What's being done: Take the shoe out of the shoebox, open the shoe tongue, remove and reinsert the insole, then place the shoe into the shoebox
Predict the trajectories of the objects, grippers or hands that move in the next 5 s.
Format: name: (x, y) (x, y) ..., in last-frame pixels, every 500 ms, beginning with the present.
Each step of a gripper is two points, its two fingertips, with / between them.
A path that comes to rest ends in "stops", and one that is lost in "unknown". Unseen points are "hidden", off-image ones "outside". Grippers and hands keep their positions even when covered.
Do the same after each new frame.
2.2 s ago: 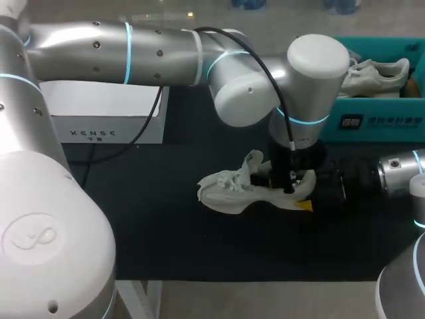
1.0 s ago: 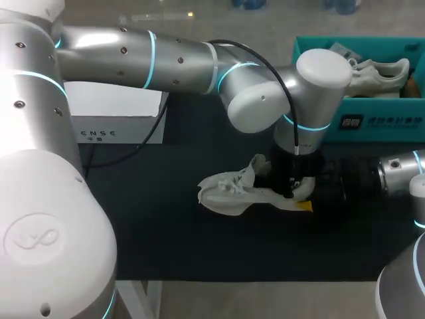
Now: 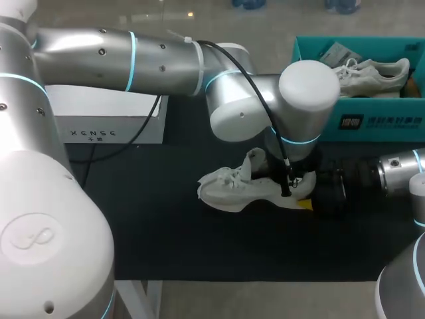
blue and black insole: (258, 186) (260, 182) (262, 178) (272, 173) (281, 176) (291, 170) (300, 159) (309, 148) (293, 119) (276, 91) (256, 80)
robot's left gripper: (274, 185)/(274, 185) (277, 170)/(277, 170) (272, 164)/(272, 164) (278, 171)/(278, 171) (291, 176)/(291, 176) (288, 171)/(290, 179) (293, 175)/(293, 176) (316, 142)/(316, 142) (296, 96)/(296, 96) (270, 79)/(270, 79) (255, 77)/(255, 77)

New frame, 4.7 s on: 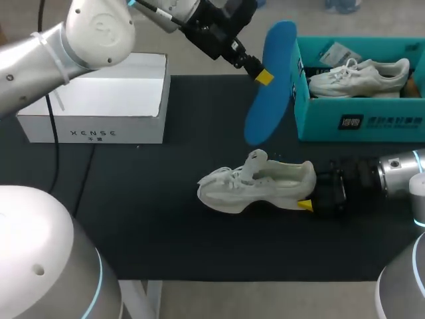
blue and black insole: (271, 85) (246, 76) (234, 68) (242, 60) (243, 53) stops
robot's left gripper: (269, 80)/(269, 81) (244, 69)/(244, 69) (232, 58)/(232, 58) (236, 50)/(236, 50) (236, 42)/(236, 42) (236, 41)/(236, 41) (236, 41)/(236, 41) (236, 41)/(236, 41) (236, 41)/(236, 41) (236, 39)/(236, 38) (235, 37)/(235, 37)
robot's right gripper: (298, 205)/(295, 181) (298, 205)/(295, 181) (298, 205)/(295, 181) (298, 205)/(295, 181) (298, 205)/(295, 181) (302, 207)/(299, 180) (324, 202)/(319, 175) (338, 180)/(330, 152) (330, 174)/(320, 145) (328, 173)/(319, 145) (327, 171)/(319, 142)

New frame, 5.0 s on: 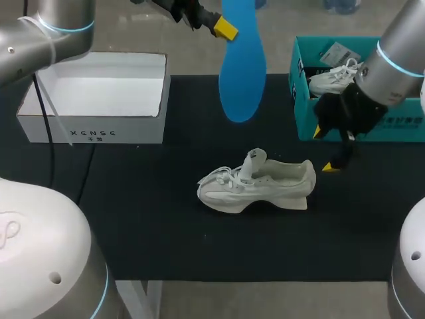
white sneaker: (256, 185) (256, 185) (256, 185) (256, 185) (263, 179) (272, 172) (281, 166) (283, 165) (280, 170) (278, 176) (284, 168)
robot's right gripper: (327, 171)/(319, 142) (303, 159)/(294, 133) (292, 166)/(285, 141) (288, 181)/(283, 158) (283, 176)/(282, 168) (286, 166)/(286, 164) (305, 148)/(305, 147) (308, 148)/(308, 147) (309, 157)/(310, 155) (307, 175)/(308, 174) (312, 176)/(314, 176)

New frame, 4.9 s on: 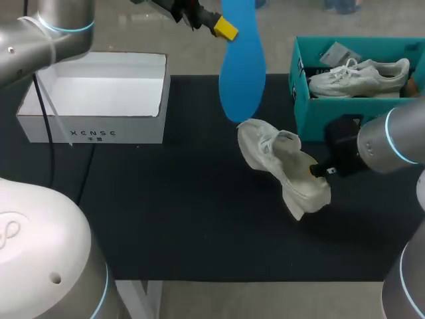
white sneaker: (284, 167) (285, 169) (287, 173) (285, 180) (281, 190) stops
robot's right gripper: (312, 176)/(314, 175) (314, 177)/(315, 176) (316, 181)/(317, 181) (304, 197)/(306, 197) (294, 203)/(301, 204) (286, 183)/(317, 186) (294, 173)/(331, 176) (294, 186)/(330, 196) (303, 187)/(336, 201) (303, 186)/(335, 202) (309, 168)/(332, 195)

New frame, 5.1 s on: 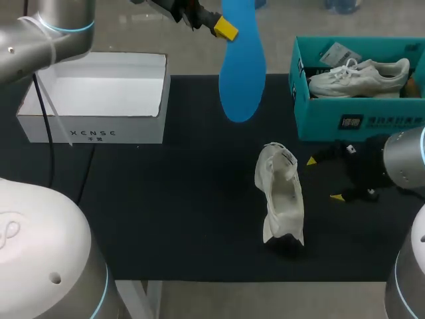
blue and black insole: (242, 50) (242, 50) (242, 50) (242, 50) (242, 50) (242, 50) (242, 50) (242, 50) (240, 49) (220, 72) (206, 111)
robot's left gripper: (235, 37)/(235, 37) (235, 37)/(235, 37) (235, 37)/(235, 37) (235, 37)/(235, 37) (235, 37)/(235, 37) (235, 37)/(235, 37) (235, 37)/(235, 37) (235, 37)/(235, 37) (235, 37)/(235, 37) (210, 63)/(210, 63) (195, 119)/(195, 119)
robot's right gripper: (310, 165)/(331, 193) (313, 151)/(327, 182) (320, 141)/(326, 174) (315, 132)/(315, 165) (299, 121)/(300, 153) (294, 117)/(293, 146) stops

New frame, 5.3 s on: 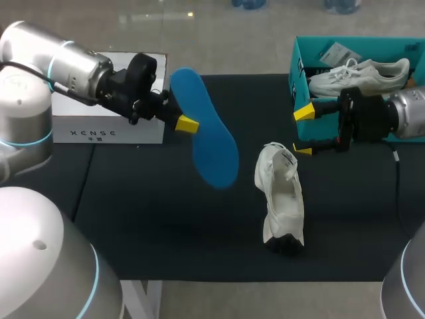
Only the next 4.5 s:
blue and black insole: (207, 129) (210, 132) (214, 134) (205, 144) (211, 155) (213, 157) (215, 154) (229, 135) (239, 146) (247, 156)
robot's left gripper: (198, 128)/(197, 128) (197, 128)/(197, 128) (206, 133)/(205, 133) (200, 147)/(199, 147) (204, 161)/(204, 161) (210, 157)/(210, 157) (209, 159)/(209, 159) (224, 132)/(224, 133) (227, 147)/(227, 147) (246, 154)/(246, 154)

